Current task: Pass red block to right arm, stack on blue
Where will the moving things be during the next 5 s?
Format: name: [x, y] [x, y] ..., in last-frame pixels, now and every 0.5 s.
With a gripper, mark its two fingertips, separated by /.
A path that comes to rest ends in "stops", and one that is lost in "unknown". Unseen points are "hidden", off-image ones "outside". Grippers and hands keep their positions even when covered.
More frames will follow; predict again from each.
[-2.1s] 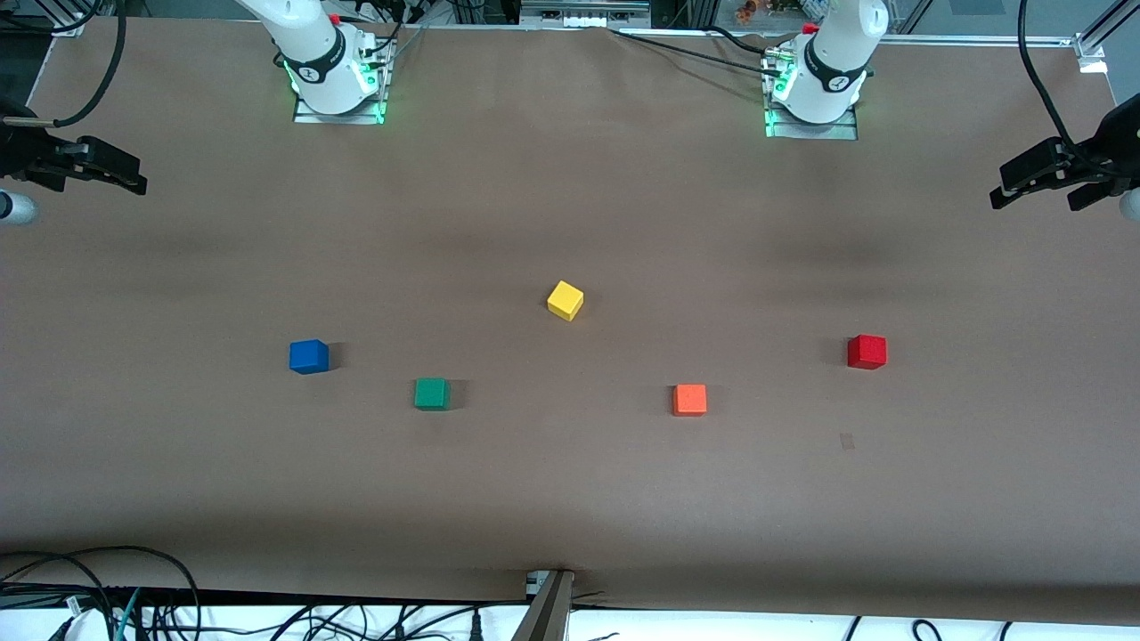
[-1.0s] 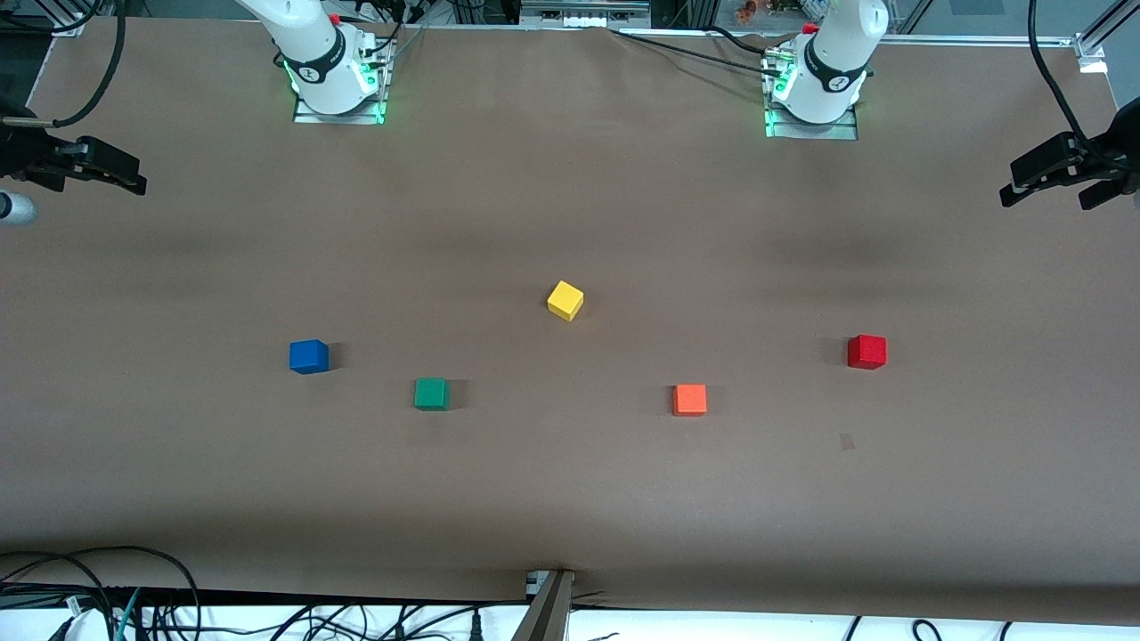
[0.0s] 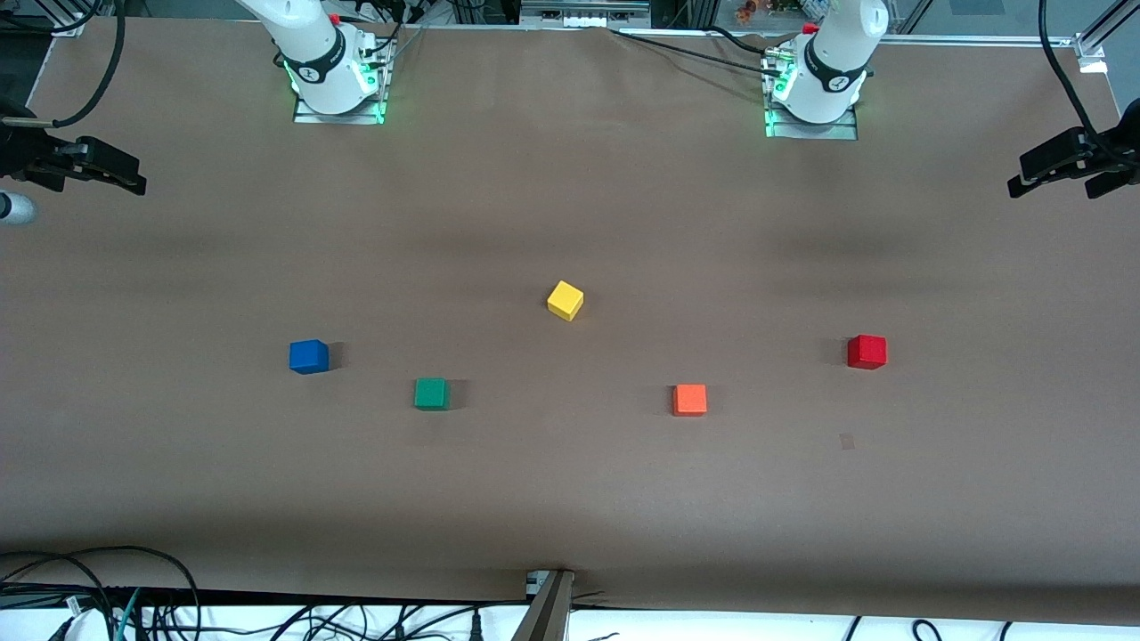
robot's left gripper: [1013, 189]/[1085, 190] [1015, 187]/[1087, 187] [1053, 195]/[1123, 203] [1116, 228]/outside [1122, 263]/outside [1033, 308]/[1049, 353] [980, 325]/[989, 373] [929, 341]/[935, 389] [894, 342]/[898, 388] [887, 342]/[891, 388] [877, 342]/[880, 386]
robot's right gripper: [65, 184]/[139, 188] [65, 184]/[139, 188] [64, 184]/[138, 188] [63, 184]/[137, 188] [64, 185]/[138, 188] [65, 186]/[139, 189] [65, 186]/[139, 190] [72, 189]/[145, 191] [103, 204]/[170, 205] [116, 210]/[181, 210] [137, 217]/[197, 215]

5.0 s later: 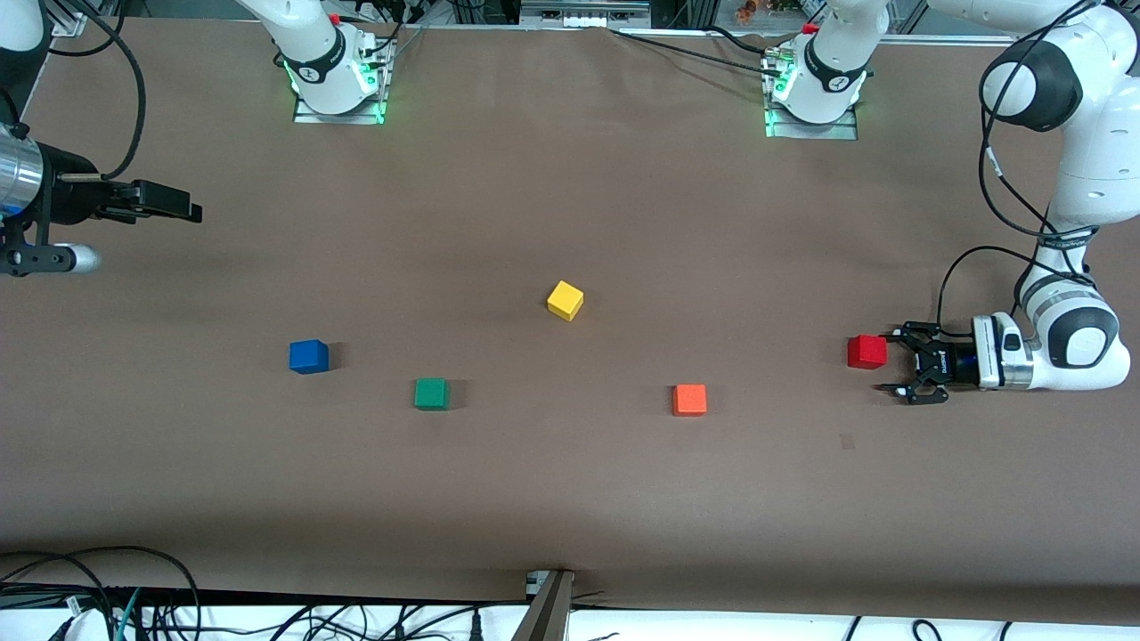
red block: [866, 353] [865, 356] [851, 371] [785, 387] [667, 400] [558, 397] [493, 380] [455, 369] [469, 386] stops
robot's left gripper: [878, 342]/[881, 387] [867, 345]/[869, 382] [848, 361]/[850, 388] [787, 373]/[787, 404] [664, 396]/[666, 431] [533, 381]/[541, 417] [456, 354]/[467, 391] [449, 350]/[460, 388] [466, 369]/[478, 406] stops
robot's right gripper: [136, 216]/[196, 215] [163, 225]/[215, 222] [176, 246]/[213, 238] [206, 264]/[228, 251] [265, 295]/[269, 283] [340, 324]/[339, 316] [400, 348]/[402, 342] [414, 358]/[412, 355] [435, 361]/[436, 369] [449, 374]/[459, 380] [435, 392]/[447, 389]

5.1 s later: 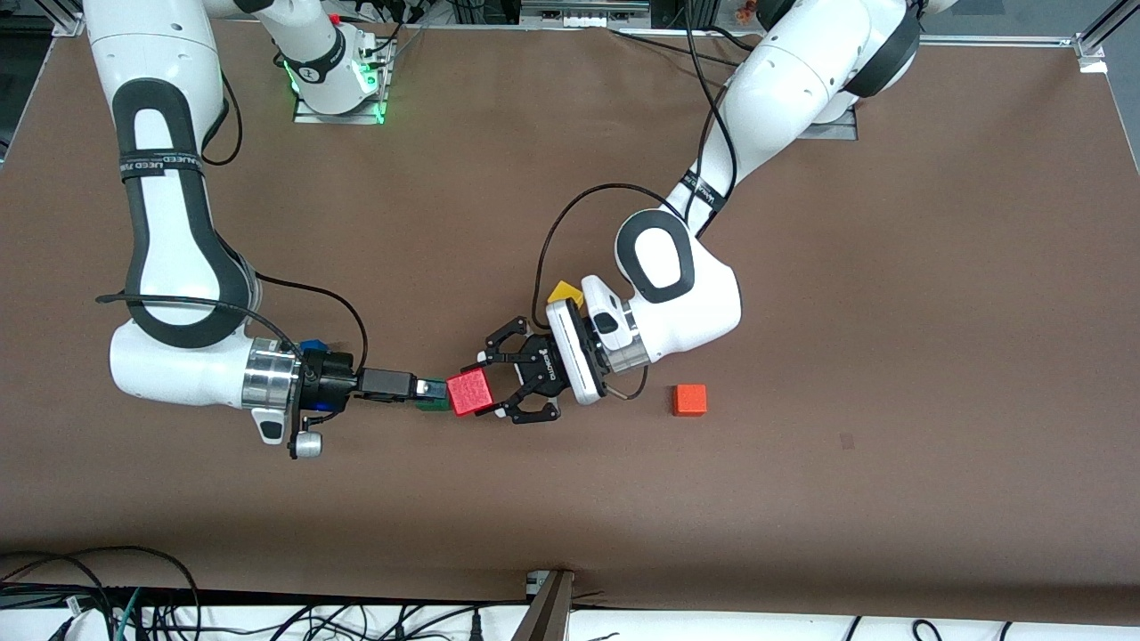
red block: [468, 392] [468, 392] [467, 392] [467, 392] [467, 392] [458, 389] [424, 380] [391, 370] [358, 360] [325, 349] [295, 341]
robot's left gripper: [464, 375]/[477, 411] [463, 374]/[476, 411] [461, 373]/[474, 410] [461, 375]/[474, 412] [462, 373]/[477, 416] [473, 370]/[498, 433] [505, 379]/[535, 444] [575, 354]/[611, 417] [665, 352]/[705, 408] [696, 352]/[741, 404] [765, 329]/[813, 380]
robot's right gripper: [434, 395]/[446, 391] [443, 403]/[454, 395] [459, 411]/[472, 402] [467, 415]/[476, 409] [467, 416]/[475, 411] [464, 418]/[472, 413] [435, 410]/[449, 404] [384, 399]/[408, 389] [325, 378]/[353, 368] [297, 353]/[326, 345] [283, 353]/[313, 346]

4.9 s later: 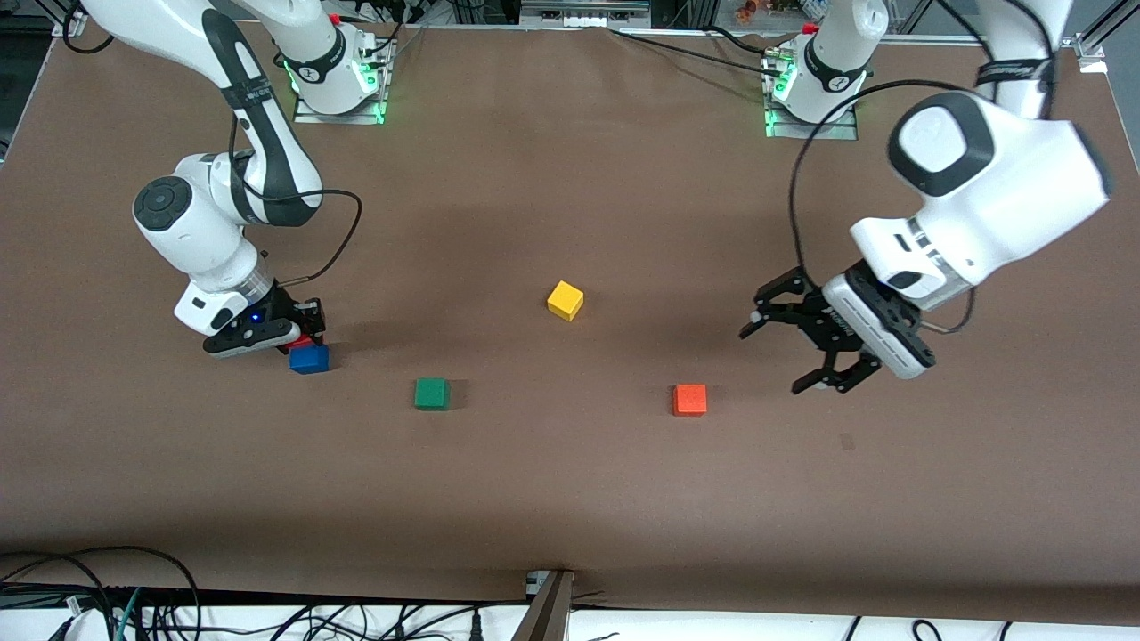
robot's left gripper: [740, 337]/[788, 388] [856, 285]/[907, 335] [898, 257]/[963, 291] [959, 266]/[1028, 290] [961, 251]/[1032, 254] [962, 242]/[1033, 242] [964, 244]/[1035, 244] [978, 245]/[1047, 243] [964, 243]/[1033, 243] stops
robot's right gripper: [287, 350]/[317, 343] [275, 359]/[305, 352] [276, 364]/[306, 357] [276, 364]/[306, 357] [276, 370]/[307, 363] [278, 367]/[309, 360] [280, 365]/[310, 358] [281, 364]/[312, 358] [277, 366]/[314, 359] [263, 357]/[315, 346] [207, 315]/[263, 300]

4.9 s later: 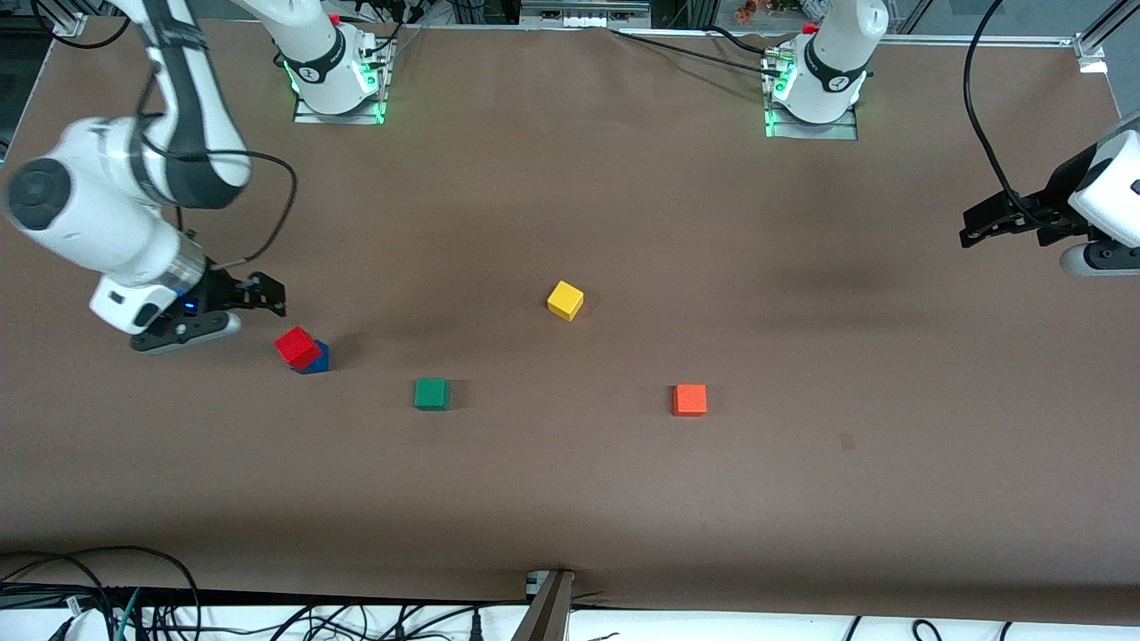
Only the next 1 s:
robot's right gripper: [226, 326]/[279, 313] [141, 271]/[205, 261] [104, 211]/[175, 203]

